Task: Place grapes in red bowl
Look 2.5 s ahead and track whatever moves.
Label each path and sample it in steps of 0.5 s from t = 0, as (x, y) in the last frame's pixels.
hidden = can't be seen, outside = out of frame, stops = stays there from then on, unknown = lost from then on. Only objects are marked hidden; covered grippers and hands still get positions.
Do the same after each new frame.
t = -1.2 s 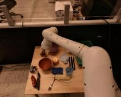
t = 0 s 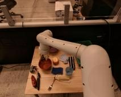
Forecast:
bunch of dark grapes: (43, 59) (44, 61) (45, 63) stops

